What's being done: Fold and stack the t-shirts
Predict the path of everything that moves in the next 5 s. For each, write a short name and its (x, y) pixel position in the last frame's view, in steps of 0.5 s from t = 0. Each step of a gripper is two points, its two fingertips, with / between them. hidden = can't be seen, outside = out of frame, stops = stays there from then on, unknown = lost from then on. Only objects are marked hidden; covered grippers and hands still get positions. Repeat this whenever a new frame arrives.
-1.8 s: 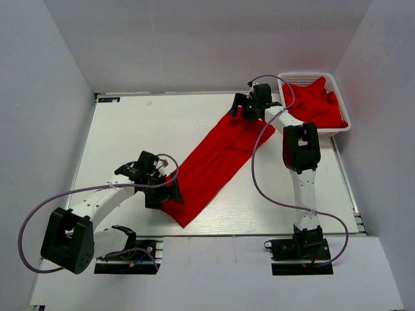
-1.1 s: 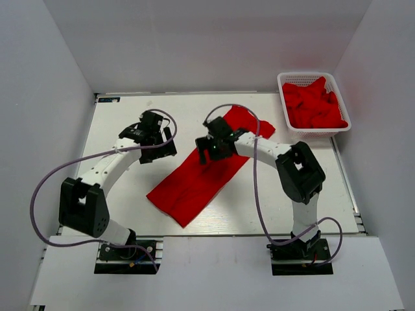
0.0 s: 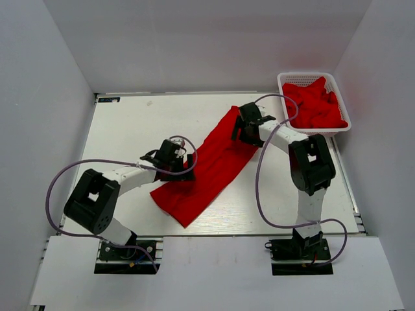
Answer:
red t-shirt: (211, 168) (226, 164) (229, 163) stops
robot's left gripper: (176, 180)/(195, 180) (194, 203)/(212, 206) (184, 206)/(204, 210) (173, 178)/(195, 179) (164, 159)/(185, 156) (159, 163)/(179, 159) (160, 163)/(180, 159) (161, 163)/(181, 161) (163, 161)/(182, 159) (164, 161)/(184, 159) (166, 159)/(186, 157)
robot's right gripper: (235, 140)/(253, 145) (226, 124)/(242, 127) (225, 125)/(242, 125) (222, 120)/(238, 115) (218, 127)/(229, 123) (224, 129)/(224, 129) (230, 122)/(230, 122) (239, 103)/(239, 103) (248, 109)/(248, 109) (245, 105)/(255, 106) (242, 106)/(260, 107)

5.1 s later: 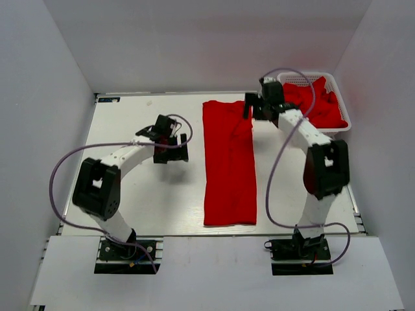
red t-shirt: (229, 163) (229, 163) (229, 163) (229, 163) (230, 156) (229, 145) (230, 140) (230, 138) stops
robot's left gripper: (168, 163)/(188, 160) (187, 208)/(206, 210) (198, 218)/(215, 222) (208, 226)/(208, 226) (213, 202)/(213, 202) (206, 168)/(206, 168) (209, 146)/(209, 146) (207, 145)/(207, 145) (194, 121)/(212, 118) (189, 151)/(207, 149) (204, 166)/(220, 168)
robot's right gripper: (244, 115)/(262, 116) (247, 197)/(264, 200) (245, 214)/(261, 218) (252, 221)/(252, 221) (250, 202)/(250, 202) (251, 172)/(251, 172) (251, 149)/(251, 149) (248, 146)/(248, 146) (239, 118)/(253, 125) (244, 140)/(260, 146) (246, 166)/(261, 171)

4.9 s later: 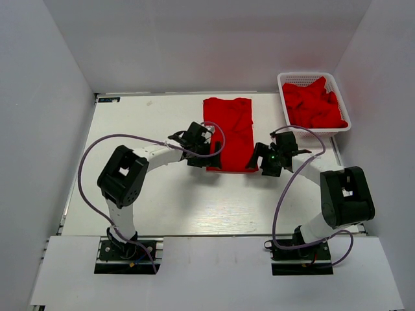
red t-shirt: (230, 135) (230, 135) (228, 151) (227, 161) (228, 159) (227, 156) (226, 152) (227, 146) (230, 142) stops
robot's left gripper: (203, 166)/(220, 167) (208, 167)/(216, 168) (212, 177)/(212, 177) (213, 200)/(213, 200) (211, 167)/(211, 167) (205, 148)/(205, 148) (203, 137)/(203, 137) (209, 128)/(209, 128) (215, 122)/(215, 122) (210, 115)/(227, 114) (200, 106)/(217, 106)
robot's right gripper: (246, 167)/(262, 172) (244, 163)/(258, 168) (252, 177)/(252, 177) (262, 195)/(262, 195) (262, 172)/(262, 172) (258, 153)/(258, 153) (253, 141)/(253, 141) (253, 137)/(253, 137) (255, 134)/(255, 134) (255, 123)/(267, 133) (252, 117)/(265, 125)

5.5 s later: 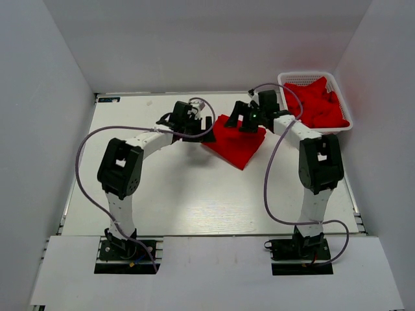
red t-shirt: (233, 141) (233, 141) (237, 138) (236, 137) (236, 137) (232, 140) (224, 147) (223, 148) (222, 148) (197, 137) (157, 115)
robot's left gripper: (199, 139)/(216, 140) (193, 129)/(211, 132) (196, 130)/(212, 134) (218, 124)/(231, 132) (216, 137)/(228, 145) (213, 146)/(225, 154) (205, 146)/(221, 151) (193, 135)/(211, 137) (206, 145)/(206, 145) (183, 133)/(183, 133) (137, 104)/(137, 104)
robot's right gripper: (225, 126)/(238, 130) (212, 120)/(224, 124) (218, 115)/(229, 121) (227, 103)/(238, 109) (236, 123)/(247, 131) (234, 126)/(243, 134) (233, 120)/(245, 123) (254, 133)/(270, 137) (261, 143)/(278, 148) (264, 150)/(282, 155) (265, 149)/(283, 154)

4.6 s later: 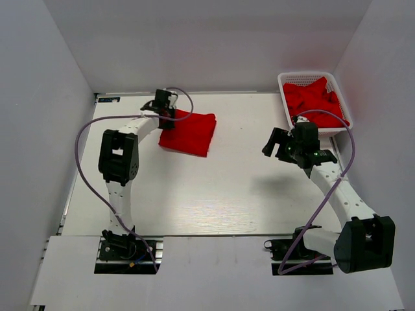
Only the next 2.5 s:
red t-shirt: (188, 133) (149, 112) (134, 110) (121, 109) stops
robot's left gripper: (170, 127)/(170, 127) (128, 103)/(128, 103) (114, 105)/(114, 105) (97, 106)/(107, 104) (98, 93)/(117, 89) (168, 156)/(187, 155)

